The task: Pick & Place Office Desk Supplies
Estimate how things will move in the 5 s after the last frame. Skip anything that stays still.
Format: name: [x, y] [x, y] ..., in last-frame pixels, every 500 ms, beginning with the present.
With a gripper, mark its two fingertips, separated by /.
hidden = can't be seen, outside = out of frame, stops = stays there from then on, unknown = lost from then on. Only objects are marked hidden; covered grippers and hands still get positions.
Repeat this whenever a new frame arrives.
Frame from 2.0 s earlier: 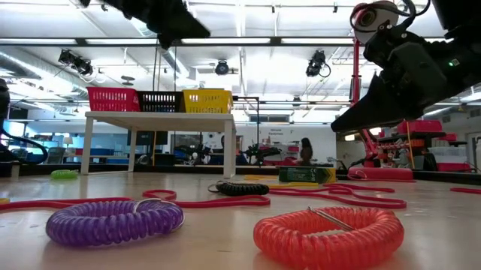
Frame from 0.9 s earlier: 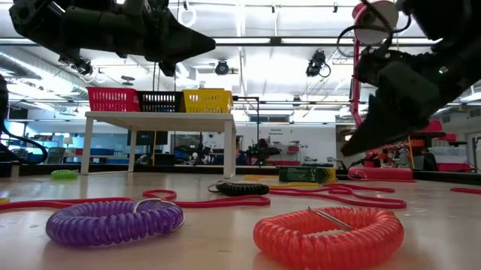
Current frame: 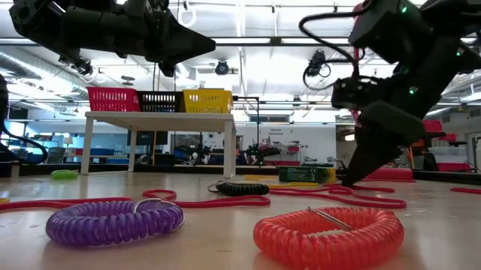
red rubber band: [358, 187] [358, 187] [337, 158] [301, 113] [289, 114] [276, 98] [253, 78] [196, 65] [144, 72] hidden hidden
robot's left gripper: [215, 45]/[215, 44] [215, 45]/[215, 44] [215, 45]/[215, 44] [215, 38]/[215, 36] [238, 73]/[239, 68] [277, 90]/[283, 81] [251, 76]/[251, 76] [185, 31]/[185, 31] [138, 57]/[138, 57] [127, 81]/[129, 81] [126, 80]/[132, 79]
robot's right gripper: [344, 186]/[345, 184] [345, 191]/[345, 191] [329, 140]/[329, 140] [297, 94]/[297, 94] [287, 93]/[287, 93] [281, 76]/[281, 76] [279, 70]/[283, 72] [282, 79]/[283, 80] [279, 83]/[280, 83] [279, 84]/[279, 84] [276, 80]/[277, 80]

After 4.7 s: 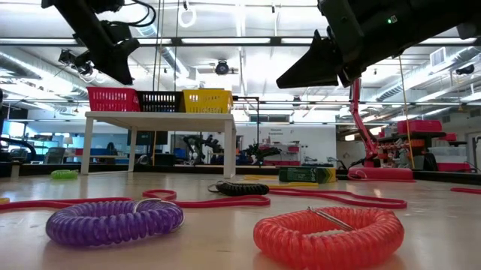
red rubber band: [381, 180] [381, 180] [381, 180] [381, 180] [381, 180] [381, 180] [381, 180] [381, 180] [372, 165] [352, 146] [336, 130]
robot's left gripper: [126, 84]/[131, 83] [131, 71]/[136, 68] [171, 37]/[171, 37] [178, 33]/[178, 32] [201, 45]/[201, 44] [216, 57]/[216, 56] [216, 57]/[216, 56] [216, 57]/[216, 56] [212, 79]/[212, 79] [228, 84]/[228, 78] [294, 91]/[302, 80]
robot's right gripper: [279, 84]/[279, 84] [276, 80]/[277, 80] [273, 71]/[273, 71] [297, 108]/[297, 108] [378, 129]/[380, 128] [377, 153]/[379, 149] [371, 158]/[374, 156] [374, 179]/[380, 178] [376, 175]/[376, 175] [340, 126]/[340, 126] [324, 83]/[324, 84]

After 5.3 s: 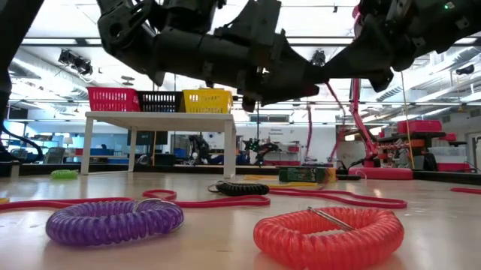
red rubber band: [325, 119] [301, 103] [194, 48] [135, 54] [128, 80] [125, 88] hidden hidden hidden hidden hidden
black spiral keychain: [241, 189] [241, 189] [241, 189] [241, 189] [241, 189] [241, 189] [241, 189] [241, 189] [241, 189] [241, 187] [237, 164]
robot's left gripper: [317, 88]/[326, 77] [296, 65]/[296, 65] [193, 16]/[193, 15] [141, 26]/[141, 26] [133, 67]/[133, 67] [124, 80]/[130, 79] [107, 70]/[114, 70] [127, 64]/[131, 63] [191, 24]/[191, 24] [238, 101]/[236, 98] [254, 157]/[248, 159]
robot's right gripper: [320, 74]/[320, 74] [331, 56]/[331, 60] [341, 81]/[340, 84] [338, 86]/[338, 86] [337, 85]/[337, 85] [337, 85]/[337, 85] [338, 85]/[338, 86] [338, 86]/[338, 87] [341, 109]/[341, 109] stops

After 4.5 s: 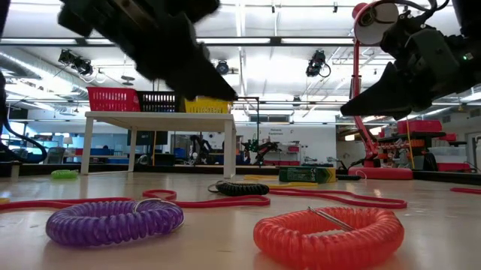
black spiral keychain: [241, 189] [237, 166] [233, 142] [228, 119] [193, 48] [175, 73] hidden hidden hidden hidden hidden
robot's left gripper: [234, 94]/[233, 92] [255, 155]/[249, 158] [236, 190]/[227, 198] [227, 117]/[226, 118] [197, 20]/[197, 20] [177, 73]/[178, 72] [171, 103]/[173, 103] [185, 74]/[185, 72] [220, 37]/[219, 35] [222, 70]/[221, 68] [222, 71]/[222, 70]
robot's right gripper: [342, 111]/[342, 111] [342, 111]/[342, 111] [343, 114]/[343, 114] [344, 116]/[344, 116] [344, 116]/[344, 116] [343, 115]/[343, 115] [343, 115]/[343, 115] [343, 115]/[343, 115] [342, 112]/[342, 112] [328, 133]/[328, 133] [319, 153]/[325, 156]

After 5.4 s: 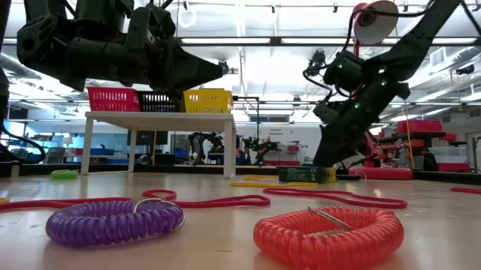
yellow and green crayon box: [307, 175] [305, 174] [308, 168] [313, 160] [317, 164] [322, 168] [324, 169] [321, 166] [319, 162] [315, 161] [314, 166]
robot's left gripper: [222, 72]/[222, 70] [222, 71]/[221, 70] [222, 73]/[222, 71] [222, 73]/[222, 71] [221, 77]/[221, 75] [221, 77]/[221, 76] [220, 81]/[220, 80] stops
robot's right gripper: [314, 164]/[319, 168] [314, 169]/[316, 170] [311, 154]/[311, 154] [318, 124]/[318, 124] [318, 118]/[318, 117] [316, 138]/[318, 139] [310, 157]/[314, 159] [318, 166]/[320, 169] [316, 155]/[316, 155] [308, 127]/[308, 127] [307, 126]/[307, 126]

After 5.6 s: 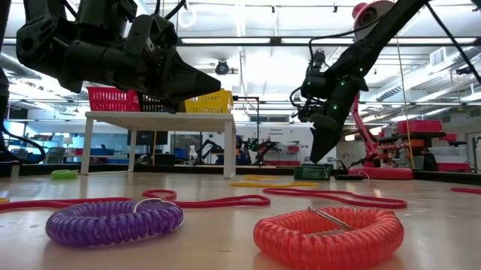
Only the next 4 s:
yellow and green crayon box: [313, 173] [313, 173] [316, 173] [316, 168] [297, 138] [272, 104] [263, 93] [258, 85] [239, 78]
robot's left gripper: [220, 86]/[219, 84] [220, 86]/[219, 84] [219, 87]/[219, 85] [219, 87]/[219, 85] [219, 88]/[219, 86] [219, 98]/[220, 91] [235, 107]/[251, 94] [241, 104]/[250, 96] [235, 96]/[240, 91]
robot's right gripper: [311, 161]/[314, 162] [307, 164]/[310, 167] [319, 170]/[320, 172] [316, 157]/[316, 157] [303, 119]/[303, 119] [275, 79]/[275, 79] [271, 69]/[271, 69] [268, 58]/[268, 58] [262, 48]/[267, 42]

